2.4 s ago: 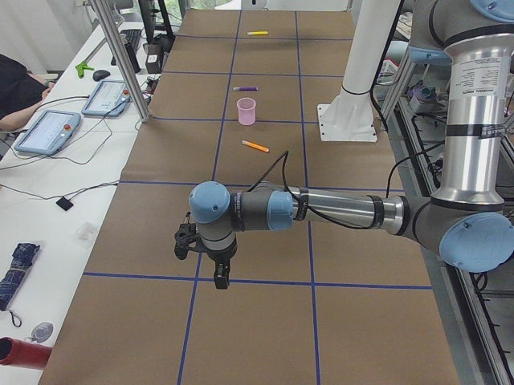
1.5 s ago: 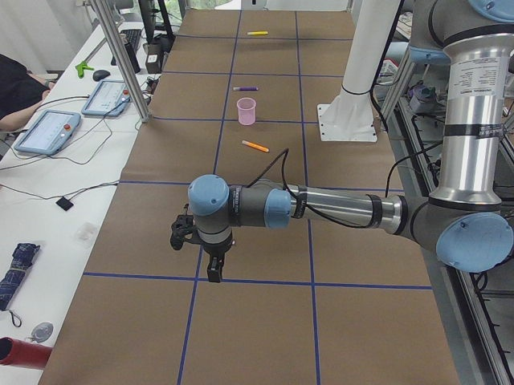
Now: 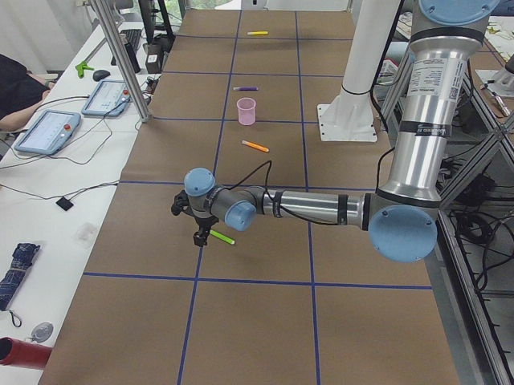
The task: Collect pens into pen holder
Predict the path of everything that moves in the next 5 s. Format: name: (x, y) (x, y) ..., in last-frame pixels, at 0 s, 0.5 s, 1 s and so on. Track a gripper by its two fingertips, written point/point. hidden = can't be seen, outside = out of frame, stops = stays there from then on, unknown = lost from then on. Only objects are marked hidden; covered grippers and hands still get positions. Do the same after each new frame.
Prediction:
robot's left gripper: (204, 245)/(216, 224) (208, 239)/(219, 220) (208, 237)/(218, 219) (209, 237)/(217, 224) (210, 238)/(216, 227) (212, 235)/(214, 231) (213, 233)/(214, 231) (215, 232)/(216, 230) (210, 236)/(219, 220) stops
robot's right gripper: (254, 6)/(255, 0) (254, 6)/(255, 1) (254, 6)/(255, 1) (254, 7)/(255, 1) (254, 7)/(255, 1) (253, 7)/(254, 2) (251, 11)/(251, 5) (250, 14)/(250, 8) (251, 18)/(251, 12) (254, 24)/(253, 17) (251, 28)/(250, 22)

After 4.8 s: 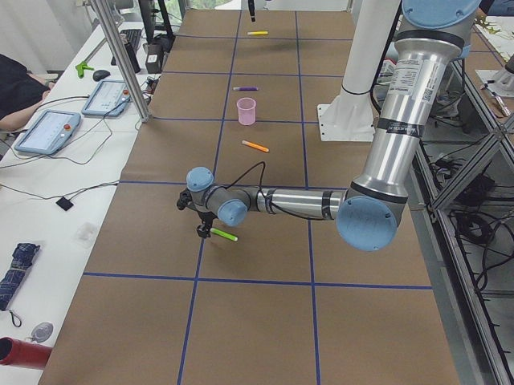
green highlighter pen: (223, 233) (223, 233) (223, 233) (223, 233) (223, 233) (223, 229) (222, 224) (218, 186) (212, 167) (205, 149) (203, 142)
robot's left gripper: (209, 236)/(218, 220) (209, 237)/(218, 221) (210, 237)/(219, 222) (212, 237)/(219, 225) (213, 237)/(219, 227) (215, 233)/(217, 230) (214, 221)/(216, 217) (210, 187)/(212, 184) (204, 166)/(205, 162) (199, 152)/(199, 148) (194, 140)/(194, 137)

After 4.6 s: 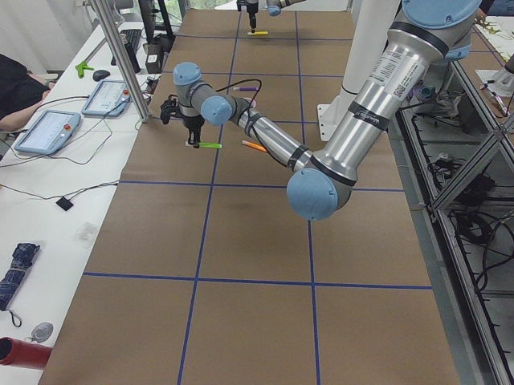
green highlighter pen: (204, 145) (203, 142) (201, 138) stops
robot's left gripper: (197, 149)/(198, 145) (193, 140)/(194, 136) stops

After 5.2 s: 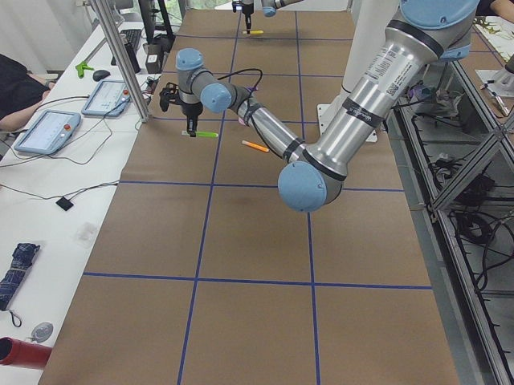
green highlighter pen: (200, 134) (212, 116) (223, 99) (227, 97) (231, 95) (238, 98) (243, 104) (244, 111) (244, 111) (244, 111) hidden
yellow highlighter pen: (253, 32) (246, 27) (239, 23) (237, 21) (235, 19) (233, 18) (232, 18) (230, 20) (230, 25) (230, 30) (231, 38)
robot's left gripper: (193, 137)/(194, 134) (201, 123)/(201, 119) (217, 102)/(217, 99) (231, 95)/(231, 92) (230, 94)/(229, 92) (230, 101)/(230, 98) (234, 102)/(233, 99) (238, 97)/(238, 83) (242, 117)/(246, 104) (244, 131)/(250, 119) (243, 143)/(249, 133)
robot's right gripper: (248, 35)/(247, 34) (240, 28)/(240, 27) (234, 25)/(234, 24) (230, 22)/(230, 21) (228, 21)/(228, 20) (227, 20)/(227, 20) (226, 20)/(226, 20) (223, 22)/(224, 21) (223, 28)/(223, 27) (224, 32)/(224, 31) (224, 40)/(224, 39)

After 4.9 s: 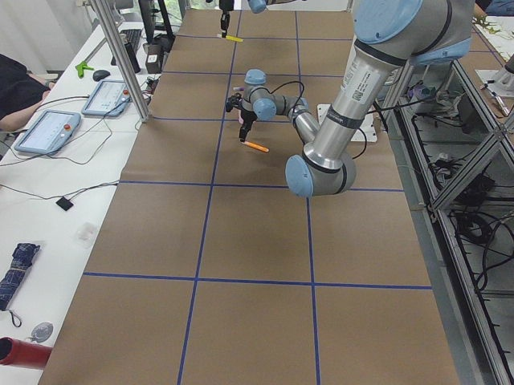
orange highlighter pen: (255, 146) (255, 146) (255, 146) (255, 145) (255, 142) (255, 139) (247, 131) (237, 121) (229, 110) (220, 99) (218, 96)
yellow highlighter pen: (230, 38) (231, 40) (231, 42) (231, 44) (231, 45) (231, 46) (230, 51) hidden hidden hidden (238, 91)
robot's left gripper: (243, 142)/(249, 131) (245, 147)/(250, 136) (247, 148)/(253, 138) (249, 149)/(254, 140) (251, 147)/(253, 142) (251, 143)/(252, 140) (240, 132)/(241, 130) (227, 124)/(228, 121) (218, 114)/(219, 111) (214, 102)/(215, 99) (210, 97)/(212, 93)
robot's right gripper: (224, 39)/(224, 38) (224, 43)/(224, 42) (224, 44)/(225, 44) (224, 46)/(225, 45) (225, 47)/(225, 46) (225, 47)/(225, 46) (223, 53)/(224, 52) (223, 64)/(223, 63) (224, 75)/(224, 74) (227, 84)/(227, 83) (231, 89)/(232, 87)

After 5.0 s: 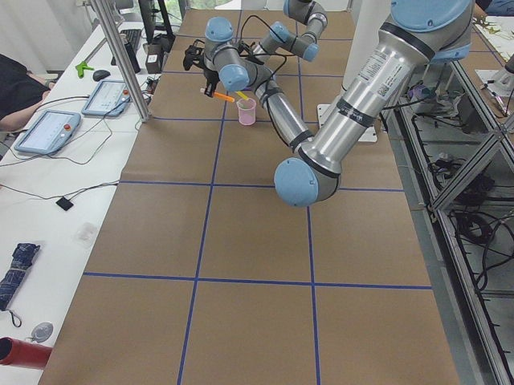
orange highlighter pen: (218, 95) (215, 93) (212, 90) (207, 83) (212, 82) (221, 85) (228, 84) (234, 82) (234, 85) (234, 89) (235, 92)
yellow highlighter pen: (238, 91) (241, 100) (245, 108) stops
robot's left gripper: (210, 97)/(211, 93) (210, 98)/(211, 94) (209, 96)/(210, 92) (197, 83)/(198, 80) (209, 83)/(209, 80) (217, 85)/(217, 82) (224, 82)/(225, 79) (229, 80)/(231, 77) (228, 84)/(230, 81) (229, 87)/(231, 84) (229, 90)/(231, 87)
robot's right gripper: (232, 89)/(232, 87) (235, 91)/(235, 89) (239, 94)/(238, 85) (232, 88)/(232, 79) (227, 78)/(230, 70) (230, 78)/(232, 68) (230, 79)/(232, 70) (230, 79)/(232, 70) (230, 79)/(232, 70) (230, 80)/(232, 71) (230, 84)/(232, 75)

